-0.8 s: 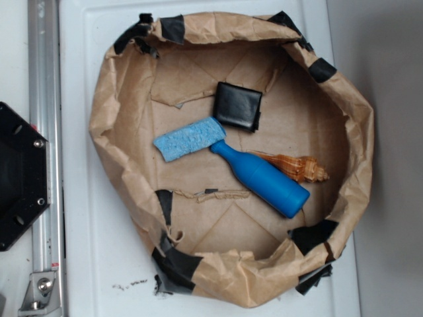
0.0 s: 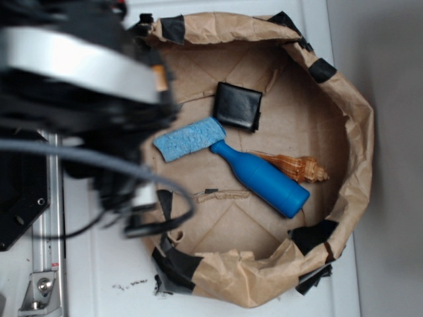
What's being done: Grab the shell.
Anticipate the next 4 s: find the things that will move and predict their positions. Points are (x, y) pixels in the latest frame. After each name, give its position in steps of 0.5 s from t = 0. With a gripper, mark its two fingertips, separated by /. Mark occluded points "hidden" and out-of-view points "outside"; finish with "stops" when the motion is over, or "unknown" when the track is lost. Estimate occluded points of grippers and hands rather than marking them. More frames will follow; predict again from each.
orange spiral seashell: (297, 168) (297, 168) (296, 168) hidden hidden hidden (301, 172) (299, 168) (282, 163)
blue plastic bottle: (266, 181) (266, 181) (266, 181) (256, 188) (240, 195) (237, 193) (241, 192) (253, 188) (202, 176)
black robot gripper: (89, 149)/(135, 129) (208, 132)/(265, 118) (281, 148)/(333, 133) (291, 164)/(339, 149) (264, 173)/(312, 160) (245, 167)/(295, 160) (254, 158)/(311, 155) (277, 161)/(324, 161) (279, 152)/(304, 162)

